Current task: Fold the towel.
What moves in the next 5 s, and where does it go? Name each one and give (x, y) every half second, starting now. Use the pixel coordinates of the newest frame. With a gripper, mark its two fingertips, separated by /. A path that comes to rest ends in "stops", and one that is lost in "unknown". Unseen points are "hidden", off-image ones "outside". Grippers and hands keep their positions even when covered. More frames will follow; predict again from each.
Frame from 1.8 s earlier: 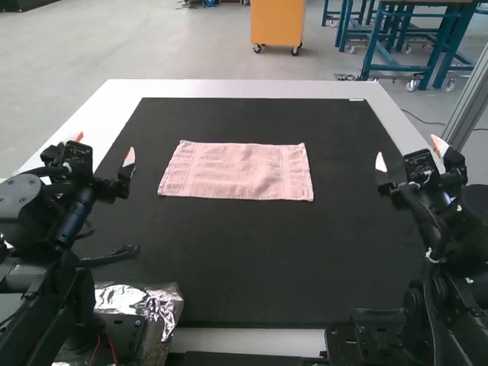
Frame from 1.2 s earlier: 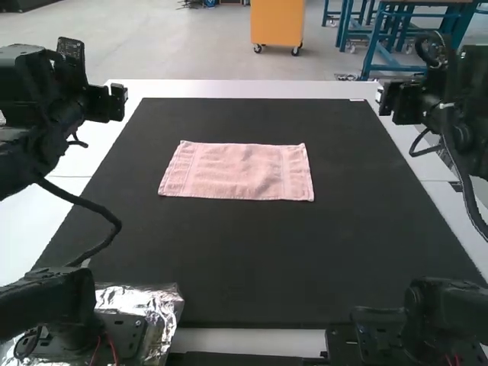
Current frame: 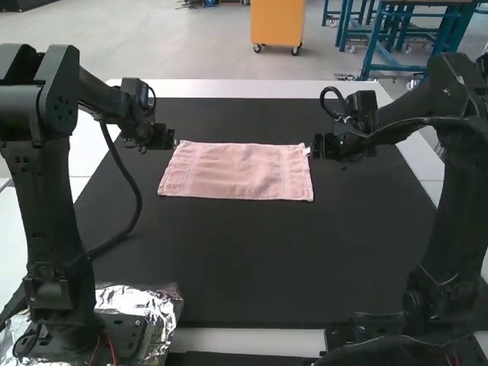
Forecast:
pink towel: (237, 171) (237, 171) (237, 171) (237, 171) (237, 171) (237, 171) (238, 167) (238, 172) (237, 179) (236, 184) (236, 184)
robot's left gripper: (144, 145)/(173, 144) (150, 146)/(178, 145) (153, 150)/(180, 150) (155, 151)/(182, 151) (176, 152)/(176, 152) (177, 151)/(177, 151) (169, 136)/(169, 136) (162, 143)/(162, 143) (154, 175)/(163, 175) (140, 156)/(167, 154) (137, 151)/(164, 149)
robot's right gripper: (308, 151)/(334, 149) (300, 145)/(325, 143) (294, 153)/(317, 150) (294, 153)/(316, 150) (303, 152)/(303, 152) (307, 153)/(307, 153) (314, 133)/(314, 133) (316, 152)/(316, 152) (314, 180)/(319, 179) (308, 171)/(329, 170) (299, 172)/(321, 170)

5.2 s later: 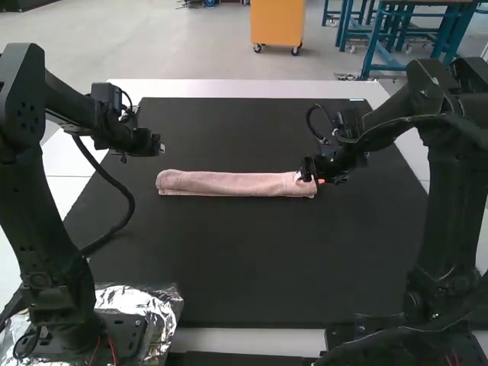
robot's left gripper: (137, 151)/(164, 149) (136, 148)/(163, 146) (142, 143)/(169, 141) (143, 143)/(171, 141) (142, 146)/(169, 144) (141, 141)/(168, 139) (138, 138)/(166, 136) (135, 131)/(164, 128) (135, 118)/(164, 114) (117, 59)/(154, 53) outside
robot's right gripper: (296, 179)/(318, 177) (307, 184)/(307, 184) (310, 164)/(310, 164) (253, 159)/(253, 159) (220, 168)/(220, 168) (202, 156)/(216, 153) (229, 148)/(229, 148) (228, 172)/(228, 172) (220, 177)/(220, 177) (239, 70)/(261, 71) outside

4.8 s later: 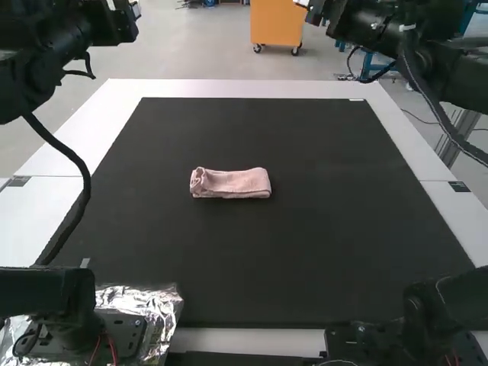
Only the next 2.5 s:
robot's left gripper: (94, 7)/(138, 1) outside outside (64, 76)/(116, 90) (108, 164)/(147, 168) (112, 167)/(150, 173)
robot's right gripper: outside outside outside (414, 95)/(479, 89) (379, 174)/(426, 169) (376, 175)/(422, 170)

